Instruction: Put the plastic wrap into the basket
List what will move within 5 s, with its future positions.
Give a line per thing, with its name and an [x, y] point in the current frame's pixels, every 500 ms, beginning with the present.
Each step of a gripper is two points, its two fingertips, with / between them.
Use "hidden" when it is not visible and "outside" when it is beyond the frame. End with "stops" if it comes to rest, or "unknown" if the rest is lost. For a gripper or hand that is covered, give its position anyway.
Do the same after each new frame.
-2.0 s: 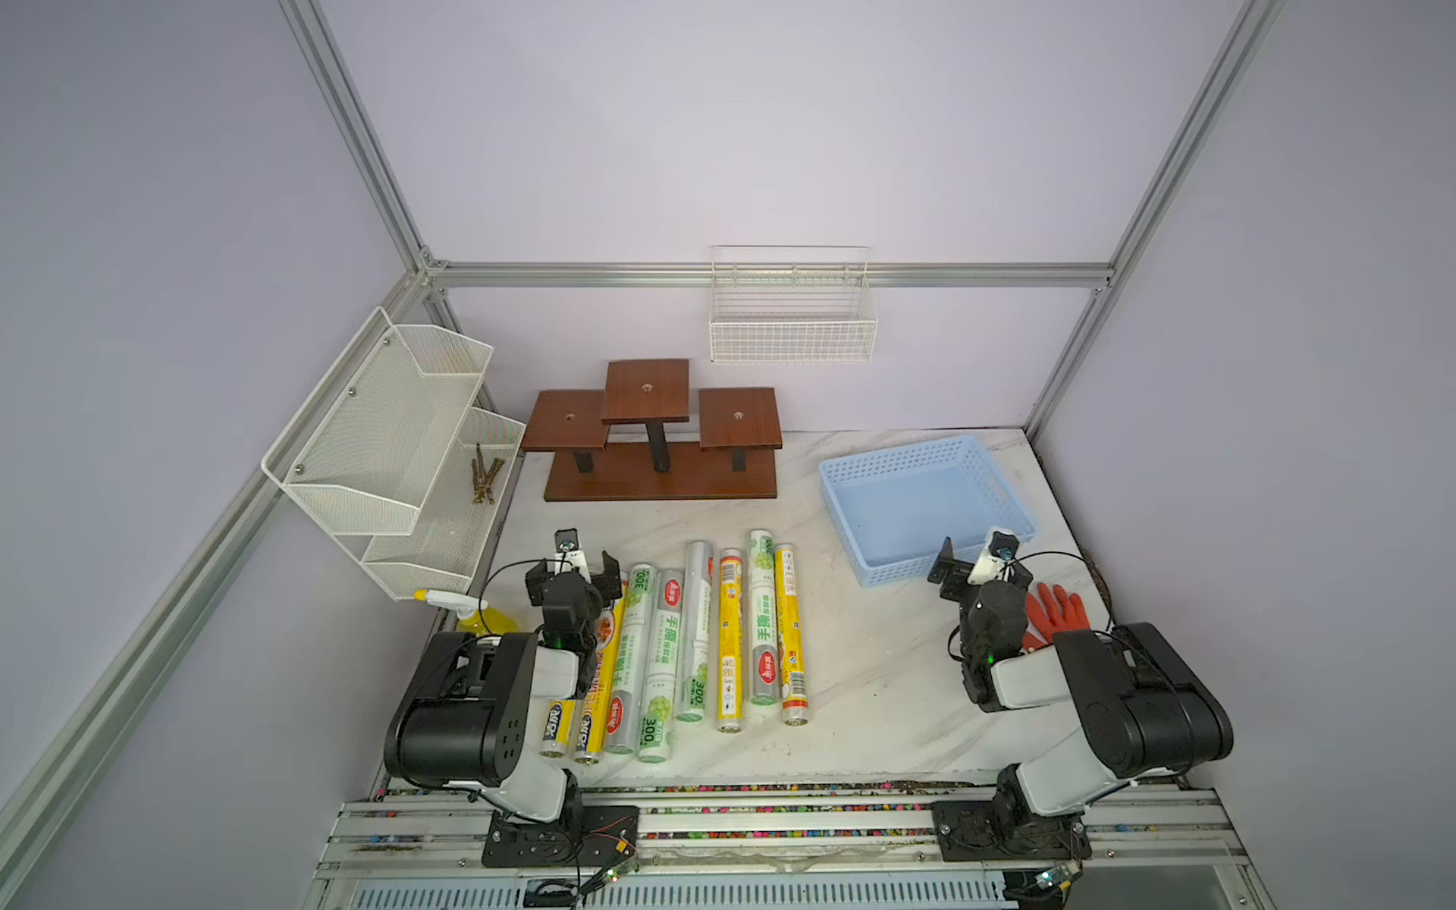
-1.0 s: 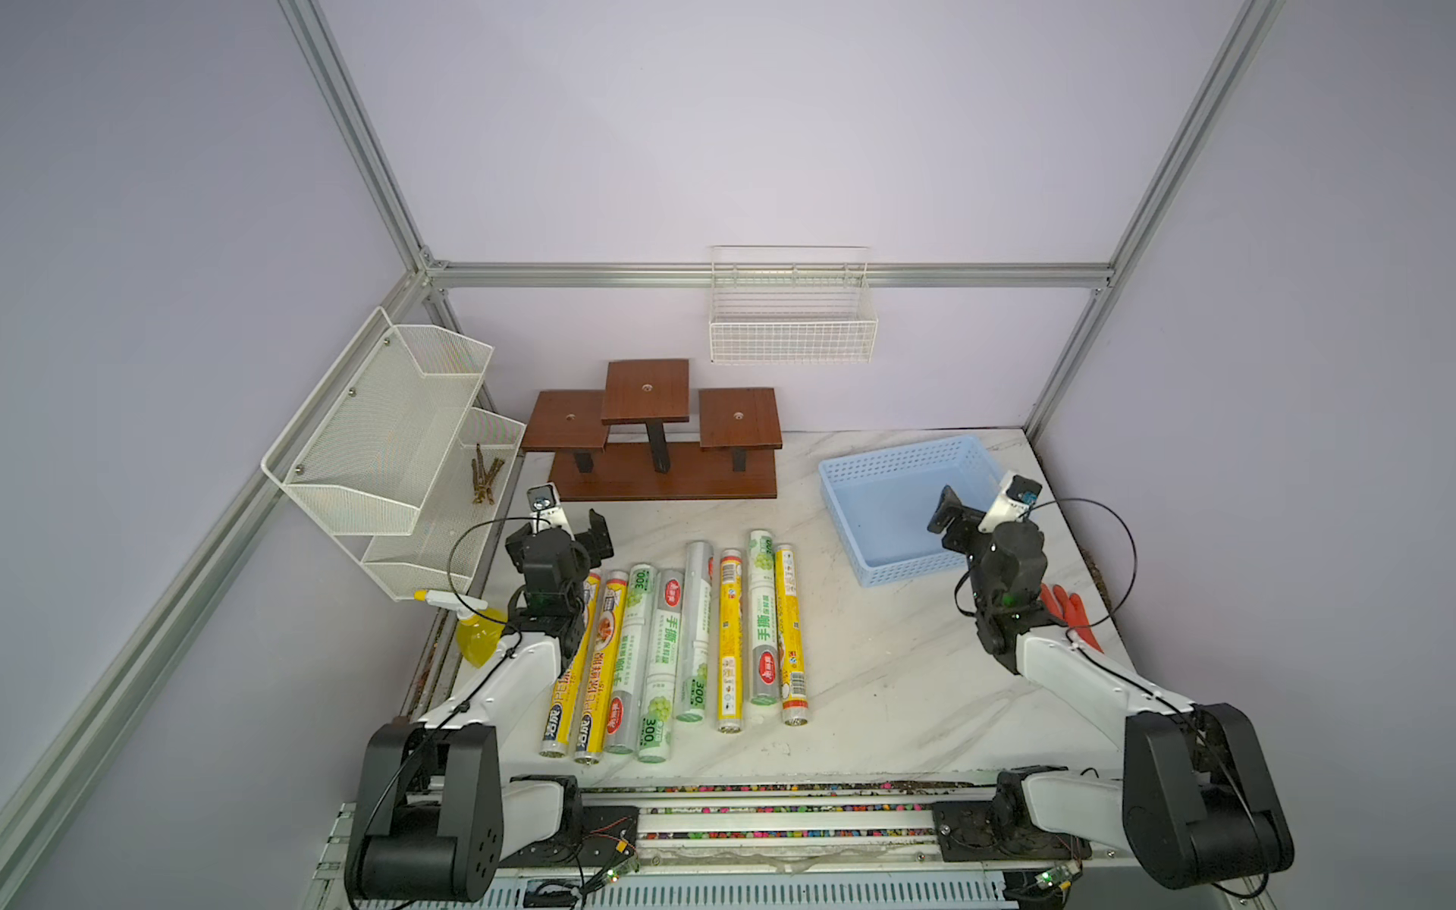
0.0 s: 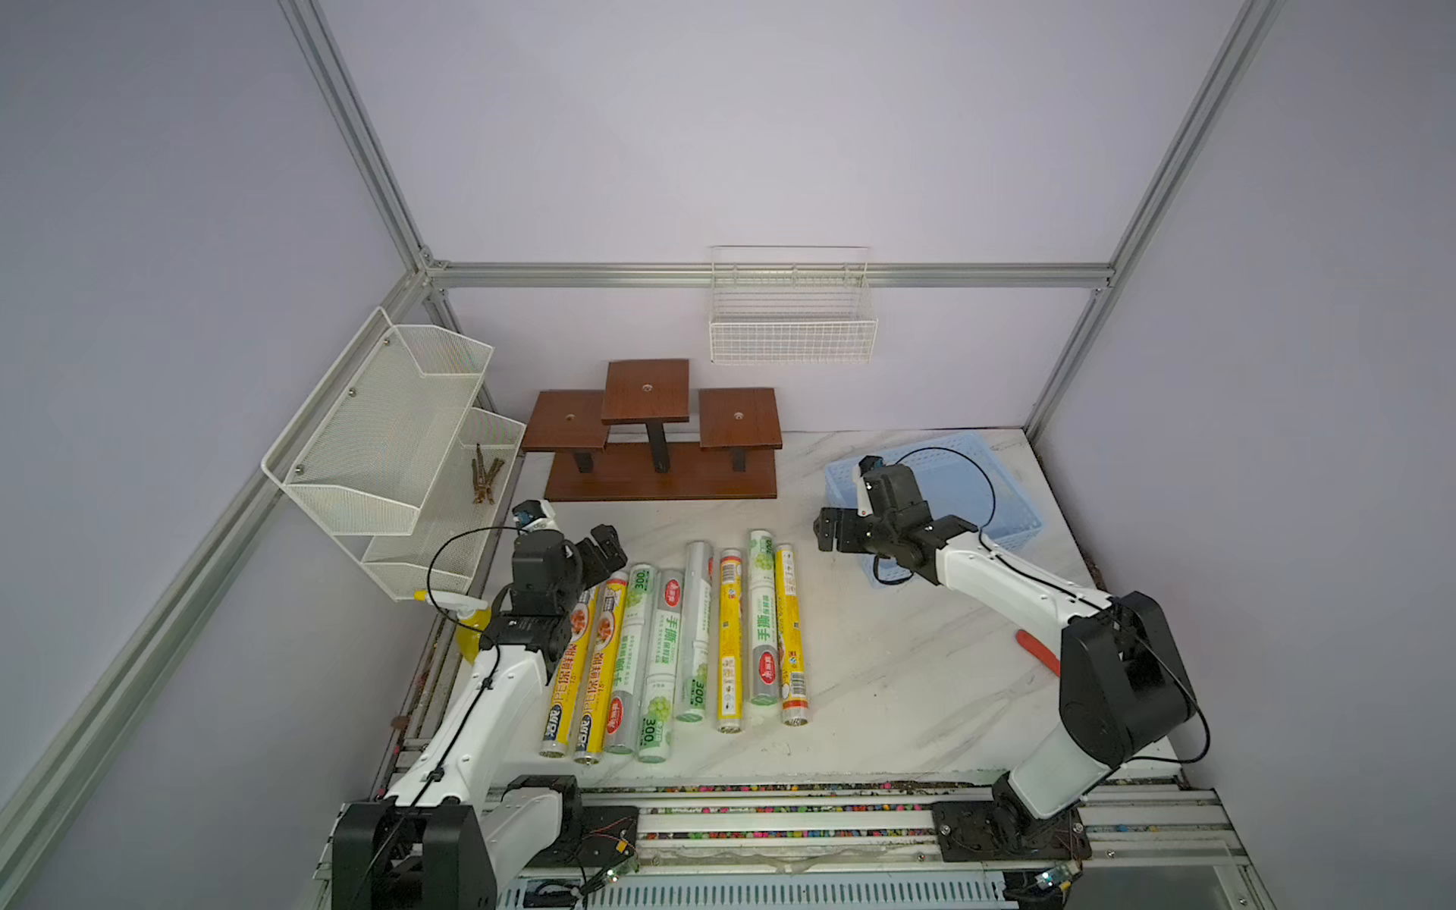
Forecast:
blue plastic basket: [931, 503] [931, 503] [917, 566] [914, 565] [908, 568] [902, 582] stops
robot's left gripper: [564, 557]/[613, 531] [595, 549]/[640, 527] [719, 501]/[763, 499] [809, 526]/[851, 529] [828, 580]/[870, 584] [828, 613]/[877, 623] [778, 573]/[832, 583] [664, 575]/[723, 570] [676, 591]/[729, 586] [668, 584]/[724, 576] [668, 582]/[724, 573]
robot's right gripper: [816, 525]/[867, 527] [822, 547]/[870, 549] [884, 624]/[939, 634] [983, 551]/[1024, 590] [935, 529]/[969, 559] [922, 542]/[960, 567] [940, 519]/[983, 539] [765, 593]/[798, 589] [773, 599]/[802, 597] [778, 620]/[804, 618] [772, 625]/[803, 623]

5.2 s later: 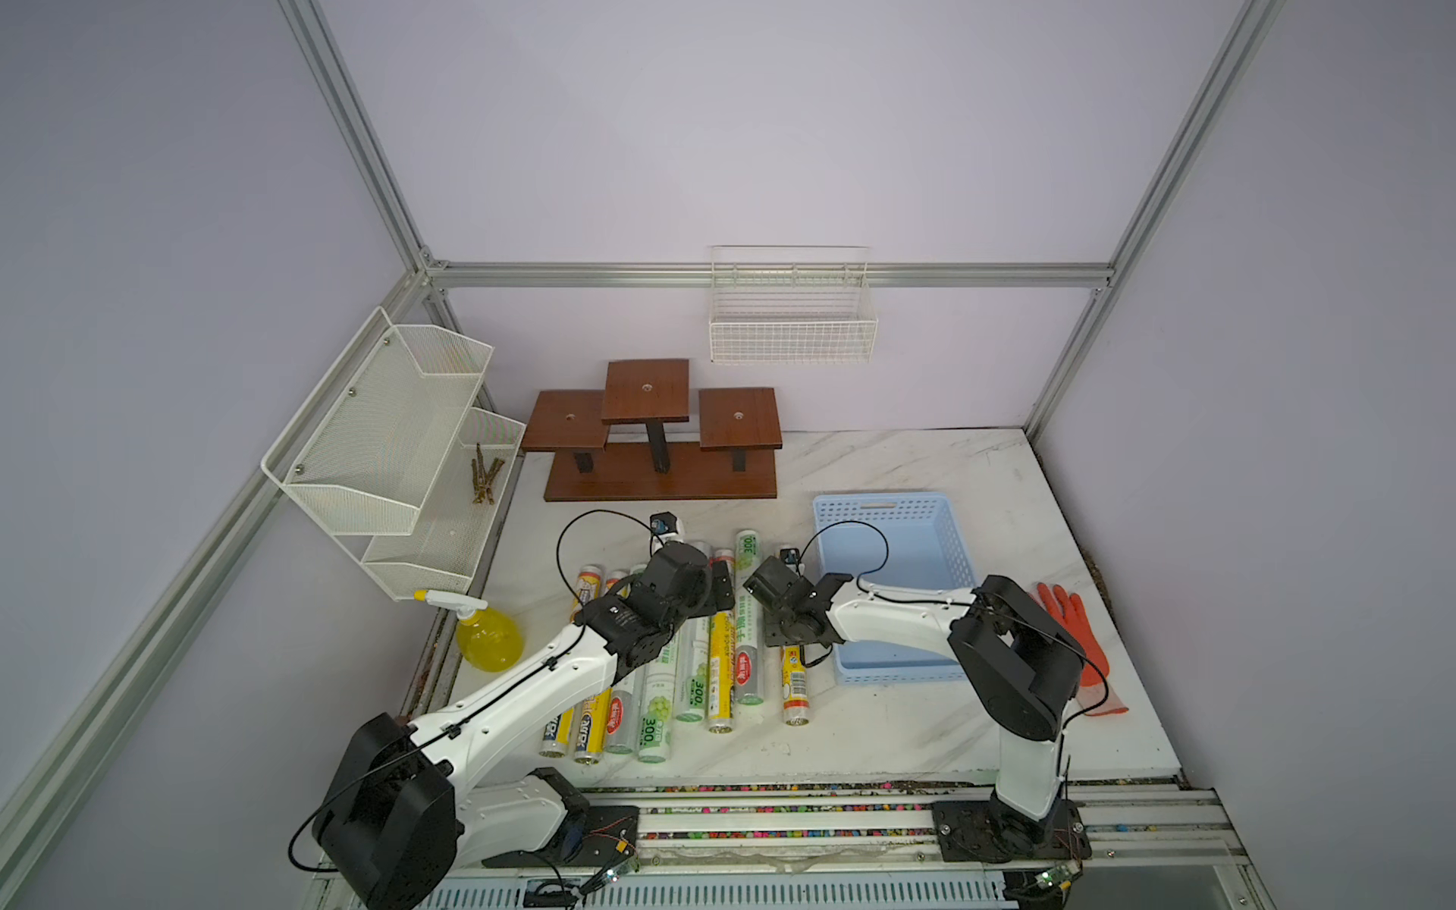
yellow plastic wrap roll: [792, 632] [794, 589] [892, 537] [924, 555] [936, 566] [940, 574] [943, 585] [947, 592] stops
robot's left gripper: [668, 581]/[725, 572] [680, 576]/[735, 569] [747, 569]/[798, 567] [770, 569]/[821, 570] [783, 576]/[835, 580] [779, 575]/[831, 581] [777, 575]/[829, 582] [778, 575]/[829, 581] [776, 575]/[828, 582] [755, 565]/[804, 573] [740, 592]/[779, 600]
robot's right gripper: [773, 625]/[803, 623] [778, 579]/[803, 581] [878, 524]/[901, 531] [920, 533]/[944, 537] [921, 555]/[946, 553] [923, 562]/[947, 558] [922, 568]/[946, 564] [929, 595]/[953, 589] [936, 584]/[966, 578] [937, 540]/[985, 548] [969, 568]/[1014, 598]

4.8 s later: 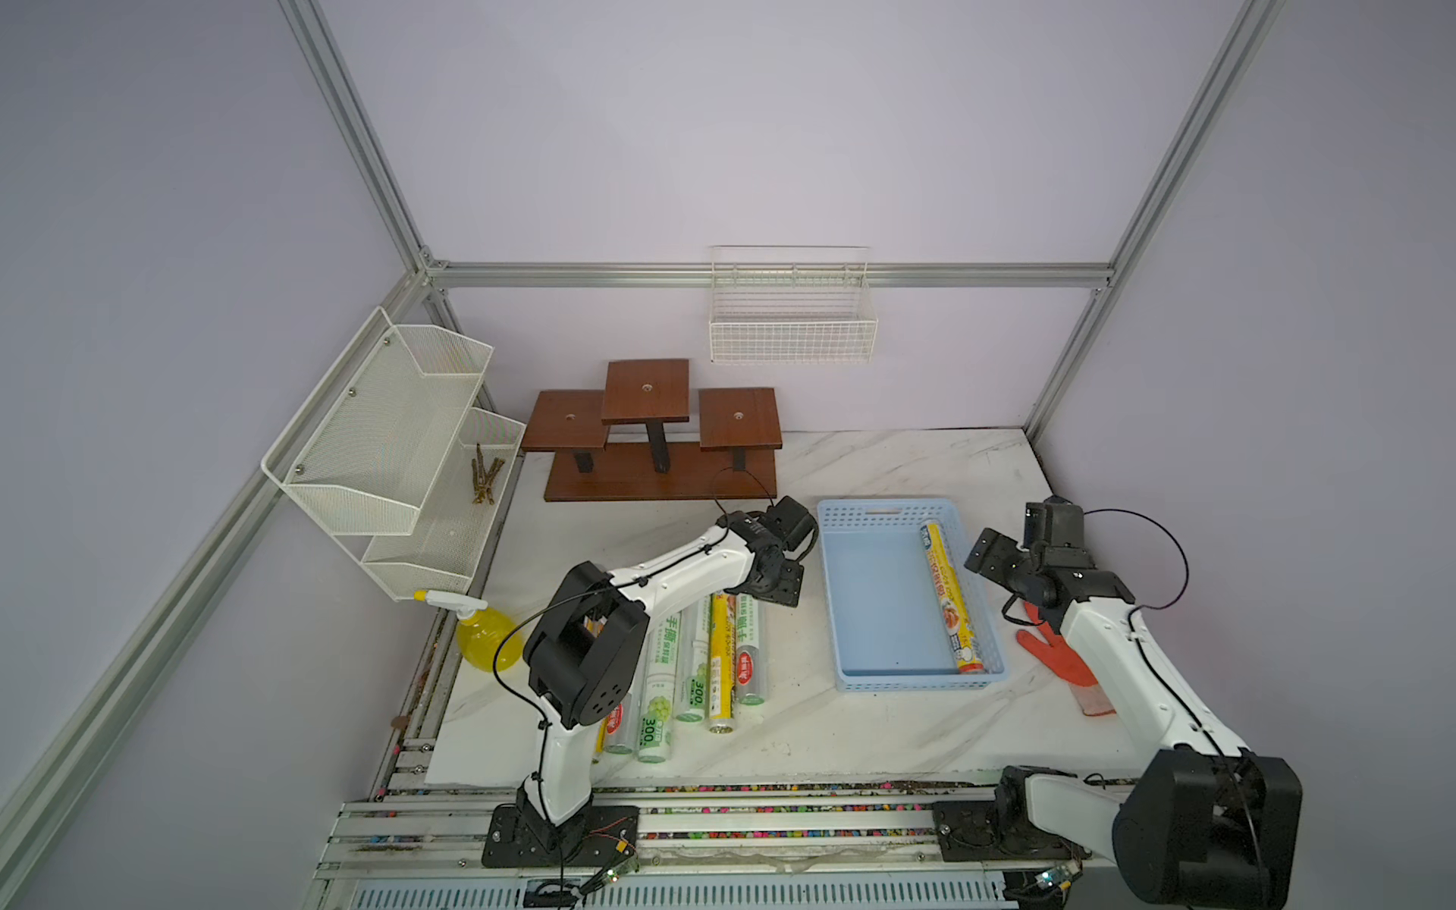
blue plastic basket: [905, 591] [905, 591] [889, 587] [880, 585] [858, 582] stops
yellow plastic wrap roll: [951, 596] [951, 596] [935, 591] [926, 589] [901, 589] stops
green and white plastic wrap roll: [749, 617] [749, 617] [762, 619] [760, 619] [762, 573] [806, 573] [847, 574] [851, 580] [862, 587] [883, 589] [883, 589]
robot's left gripper: [747, 584]/[788, 592] [742, 598]/[780, 605] [750, 611]/[788, 616] [754, 612]/[780, 615] [758, 566]/[786, 565] [830, 552]/[854, 548] [845, 570]/[868, 563] [850, 580]/[872, 573] [863, 587]/[884, 579] [868, 586]/[896, 574] [834, 547]/[870, 542]
robot's right gripper: [975, 548]/[1025, 574] [944, 572]/[984, 600] [921, 567]/[955, 592] [909, 566]/[943, 589] [886, 575]/[919, 593] [910, 554]/[949, 574] [905, 565]/[940, 589] [901, 571]/[935, 595] [901, 577]/[936, 602] [902, 577]/[938, 602] [906, 545]/[940, 566]

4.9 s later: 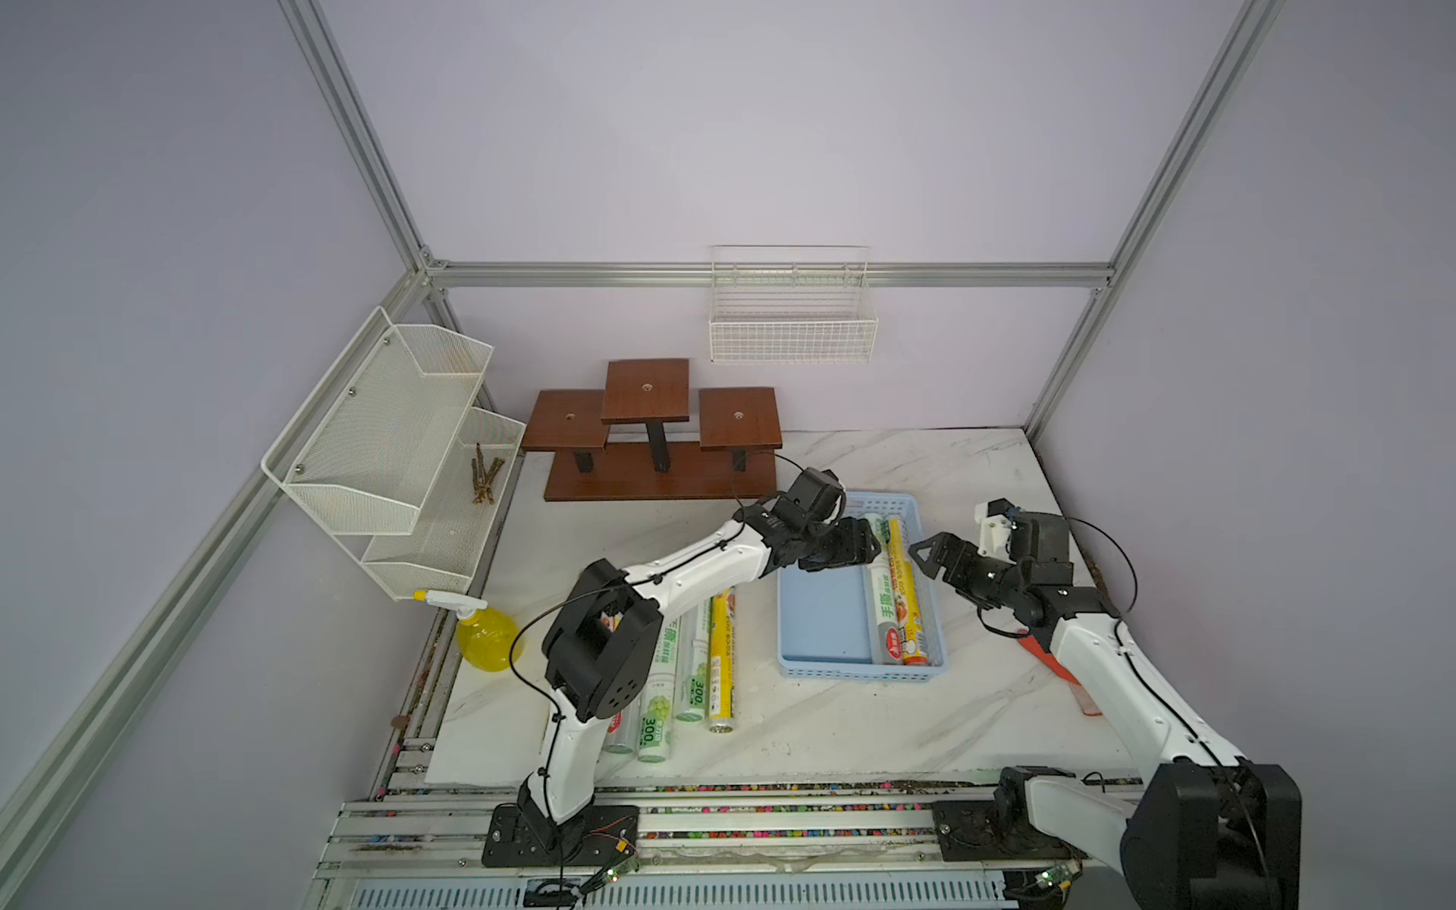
green and white plastic wrap roll: [696, 630] [696, 630] [696, 630] [698, 629] [704, 626] [711, 618] [718, 588] [763, 570] [800, 574] [837, 577] [847, 582]
robot's left gripper: [843, 555]/[879, 549] [726, 591]/[758, 590] [695, 610]/[719, 610] [687, 620]/[709, 620] [687, 618]/[717, 619] [694, 622]/[723, 623] [696, 599]/[724, 599] [790, 560]/[815, 557] [828, 554]/[851, 548] [837, 569]/[860, 562] [843, 577]/[866, 570]
robot's right gripper: [910, 549]/[945, 572] [816, 570]/[855, 574] [770, 586]/[813, 583] [758, 588]/[799, 584] [755, 595]/[794, 593] [755, 598]/[794, 597] [785, 570]/[831, 571] [873, 547]/[920, 564] [893, 558]/[939, 578] [891, 570]/[938, 590] [886, 576]/[931, 596]

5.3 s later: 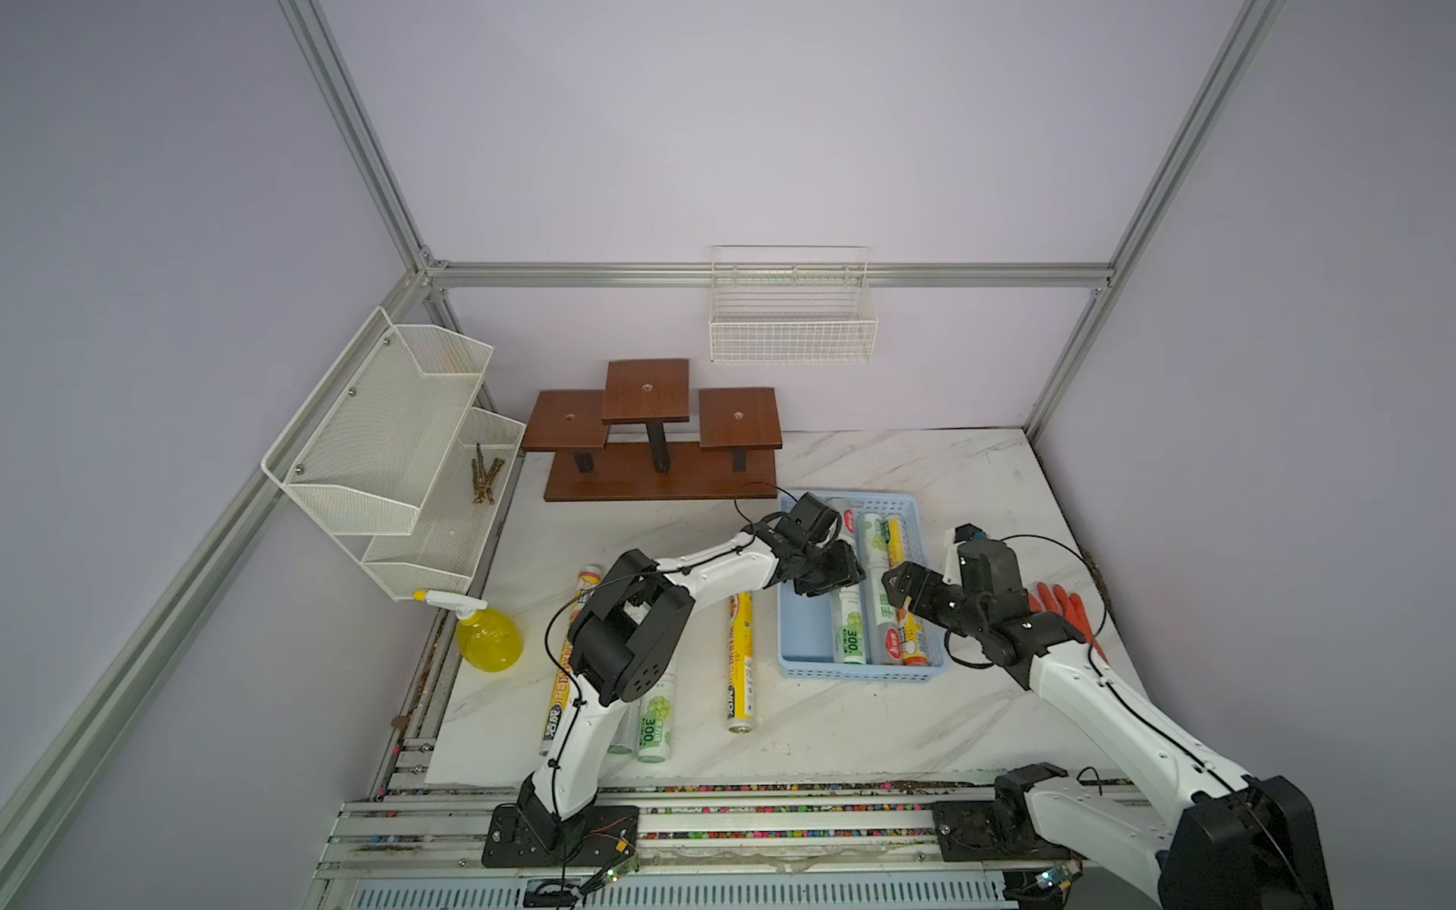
green and white plastic wrap roll: [662, 662] [662, 662] [662, 662] [662, 662] [662, 662] [662, 662] [663, 662] [668, 662] [680, 659] [701, 627] [768, 562]
robot's left gripper: [841, 583]/[864, 576] [839, 591]/[862, 584] [843, 592]/[871, 583] [833, 582]/[865, 573] [744, 552]/[778, 550] [657, 627]/[693, 627] [652, 655]/[689, 652] [650, 666]/[686, 664] [665, 660]/[694, 659] [684, 620]/[711, 617] [768, 549]/[792, 544]
robot's right gripper: [884, 577]/[929, 597] [876, 582]/[920, 601] [877, 582]/[921, 600] [881, 575]/[925, 594] [838, 565]/[872, 575] [751, 603]/[789, 598] [732, 616]/[770, 608] [727, 619]/[765, 613] [733, 624]/[774, 618] [754, 591]/[799, 588] [840, 548]/[887, 562]

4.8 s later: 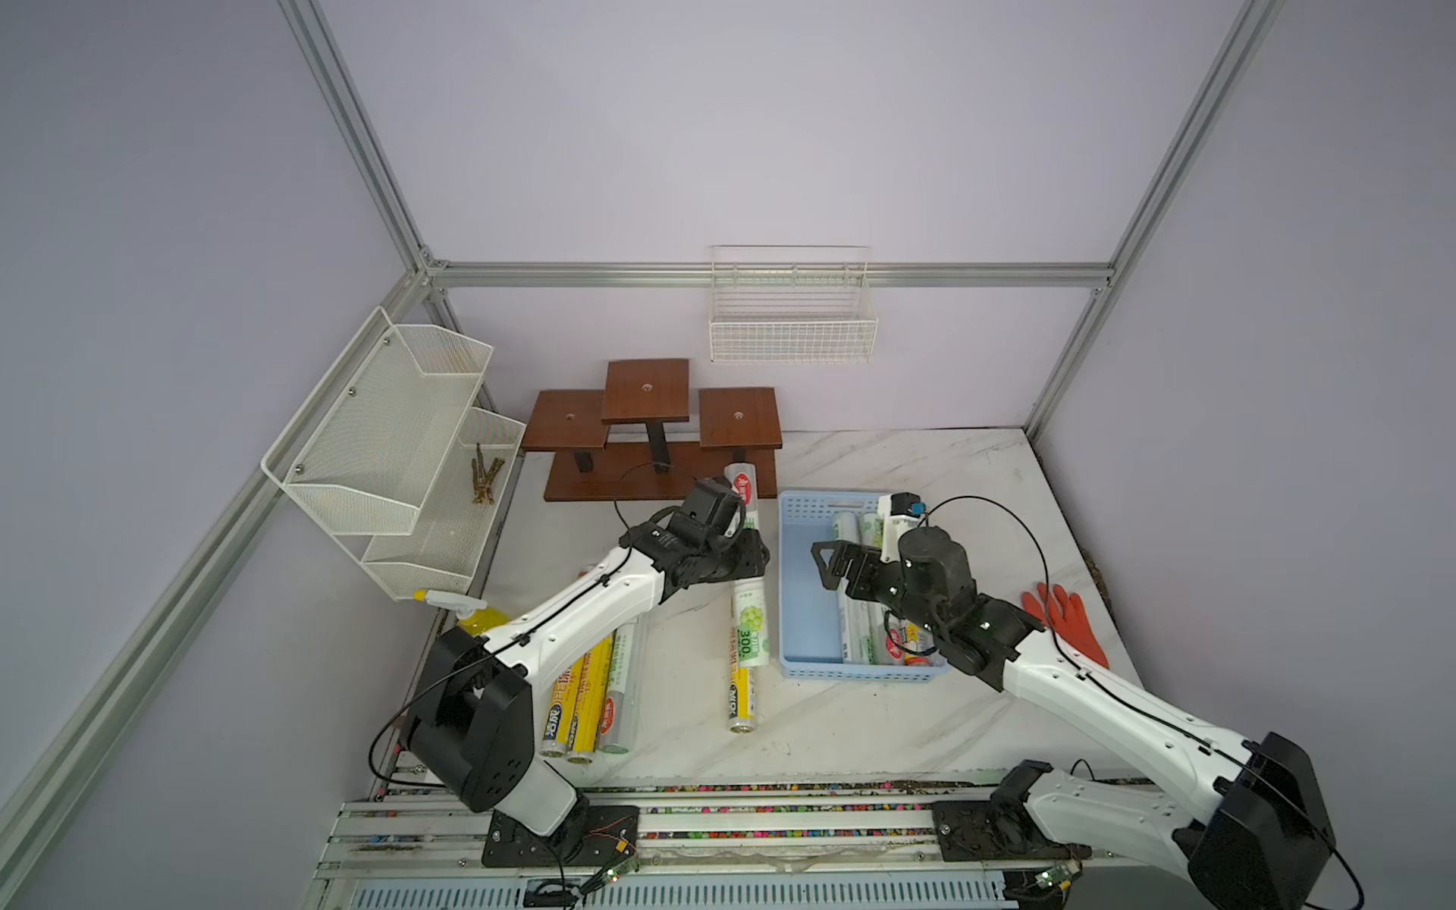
green and white plastic wrap roll: [746, 564] [799, 561] [817, 569] [824, 580] stops
robot's left gripper: [741, 560]/[767, 556] [802, 553]/[826, 548] [811, 553]/[835, 549] [820, 576]/[845, 573] [818, 582]/[843, 578] [813, 587]/[845, 582] [812, 584]/[845, 579] [777, 549]/[815, 546] [666, 582]/[706, 579] [605, 653]/[653, 640] [613, 664]/[660, 651]
robot's right gripper: [814, 547]/[861, 556] [861, 557]/[907, 574] [859, 576]/[903, 594] [855, 582]/[900, 600] [854, 582]/[899, 600] [853, 583]/[898, 600] [854, 583]/[898, 600] [853, 561]/[892, 575] [767, 584]/[806, 584] [709, 625]/[752, 614] [693, 639]/[737, 625]

